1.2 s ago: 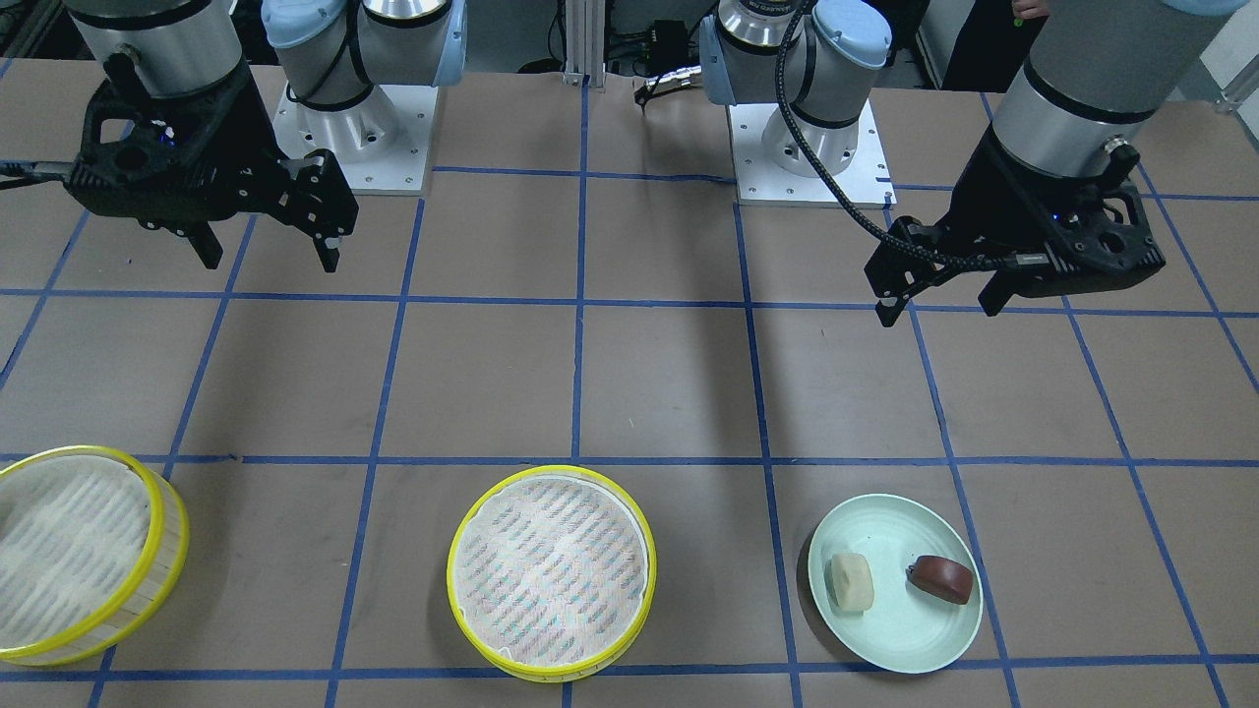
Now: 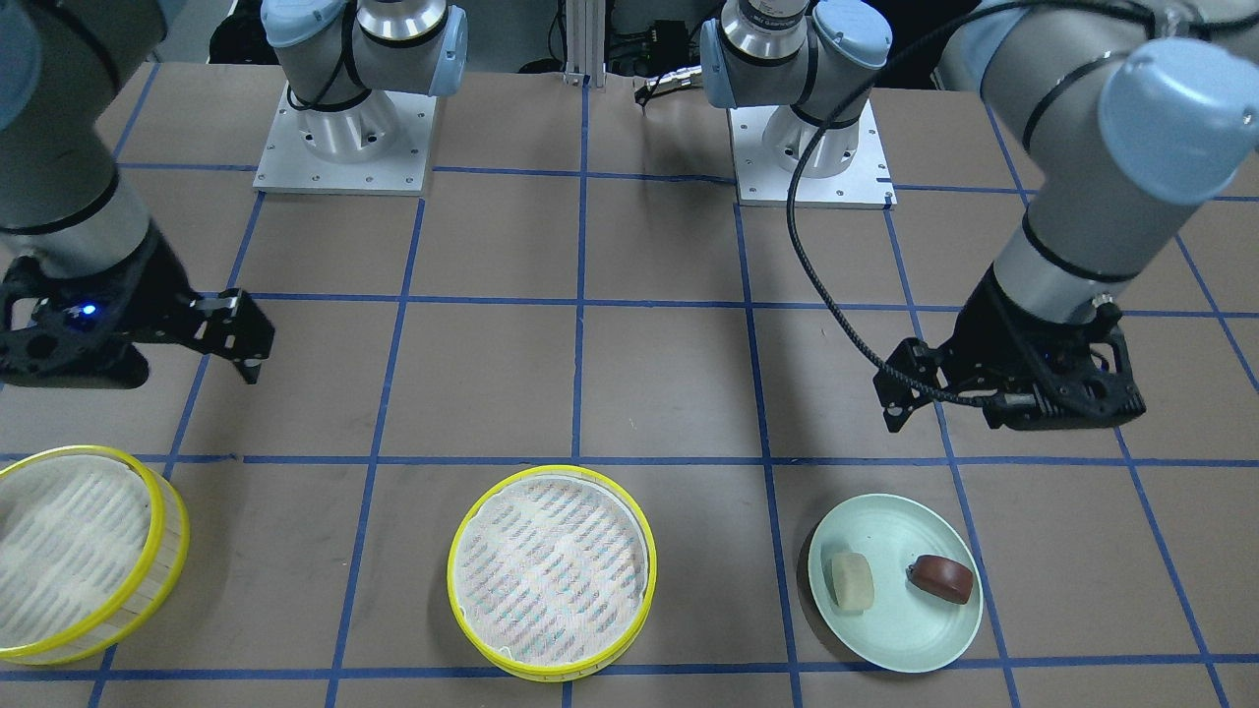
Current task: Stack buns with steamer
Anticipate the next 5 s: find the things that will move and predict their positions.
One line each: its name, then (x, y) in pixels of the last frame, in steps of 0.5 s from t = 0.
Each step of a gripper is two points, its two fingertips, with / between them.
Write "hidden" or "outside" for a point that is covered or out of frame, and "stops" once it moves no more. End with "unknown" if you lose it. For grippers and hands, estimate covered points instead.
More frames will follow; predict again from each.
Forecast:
yellow-rimmed steamer tray: (77, 555) (77, 555) (77, 555) (77, 555) (77, 548) (78, 542) (83, 532) (118, 512) (260, 521) (412, 526) (548, 532)
white bun: (850, 580) hidden hidden hidden hidden hidden (615, 557) (614, 549) (614, 549) hidden hidden
robot's left gripper: (983, 424)/(892, 428) (960, 551)/(880, 548) (902, 576)/(840, 574) (871, 586)/(850, 588) (804, 605)/(796, 607) (633, 579)/(628, 580) (598, 554)/(563, 564) (645, 553)/(568, 568) (838, 590)/(758, 599) (972, 589)/(885, 576) (966, 579)/(889, 561)
robot's right gripper: (253, 371)/(148, 370) (64, 468)/outside outside outside outside outside outside outside (159, 487)/(150, 484) (384, 469)/(376, 465) (456, 479)/(448, 475)

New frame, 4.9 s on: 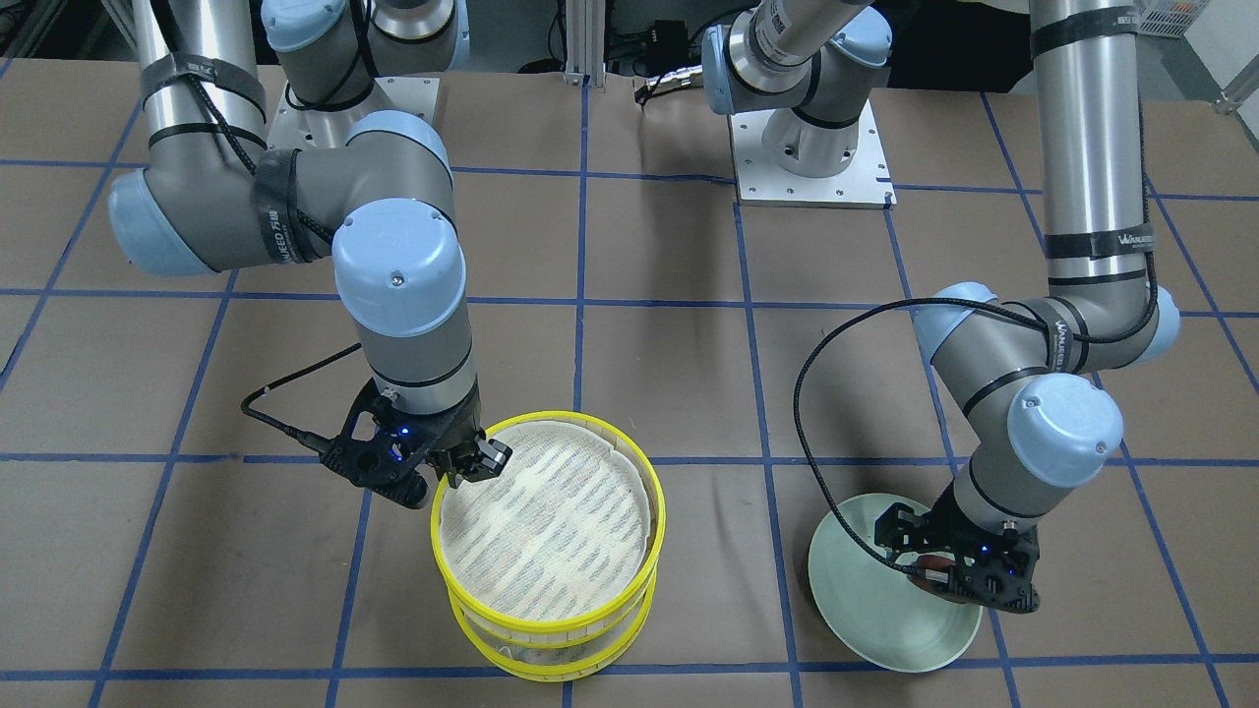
yellow-rimmed steamer tray: (549, 531) (546, 538) (543, 545) (545, 550) stops
brown bun: (940, 578) (941, 583) (934, 587) (825, 572) (717, 557) (629, 551) (591, 557) (571, 532) (551, 507) (541, 494) (541, 494)
robot's left gripper: (968, 578)/(890, 561) (952, 582)/(898, 569) (943, 595)/(924, 592) (833, 583)/(817, 585) (706, 553)/(695, 557) (607, 537)/(598, 543) (599, 531)/(567, 554) (665, 523)/(599, 554) (866, 505)/(781, 525) (969, 428)/(872, 441) (974, 341)/(875, 352)
robot's right gripper: (455, 477)/(447, 474) (452, 488)/(445, 484) (458, 495)/(451, 492) (459, 508)/(452, 504) (463, 518)/(448, 509) (482, 540)/(422, 508) (466, 559)/(394, 523) (446, 509)/(368, 474) (425, 396)/(332, 369) (401, 247)/(289, 241) (394, 226)/(279, 231)

